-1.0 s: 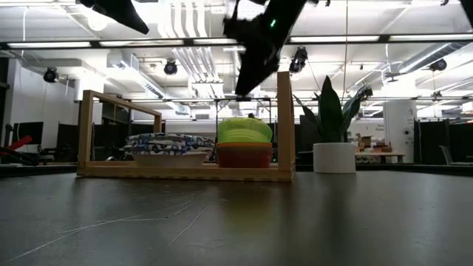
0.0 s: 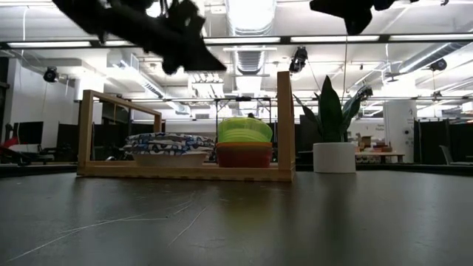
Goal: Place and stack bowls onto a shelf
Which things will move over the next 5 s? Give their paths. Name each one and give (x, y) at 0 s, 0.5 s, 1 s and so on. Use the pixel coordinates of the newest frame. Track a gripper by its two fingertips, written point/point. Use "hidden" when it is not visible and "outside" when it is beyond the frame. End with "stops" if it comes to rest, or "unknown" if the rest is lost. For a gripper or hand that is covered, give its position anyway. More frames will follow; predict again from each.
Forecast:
green plastic bowl: (245, 134) (245, 140) (245, 145) stops
left gripper: (226, 69)/(224, 70) (234, 100)/(232, 101) (234, 112)/(232, 113) (199, 57)/(197, 59) (152, 40)/(151, 43) (129, 40)/(129, 44) (127, 46)/(127, 50) stops
right gripper: (310, 4)/(310, 8) (309, 9)/(310, 13) (312, 19)/(314, 23) (336, 38)/(337, 42) (373, 17)/(372, 20) (387, 18)/(387, 22) (380, 39)/(380, 43) (375, 50)/(375, 54) stops

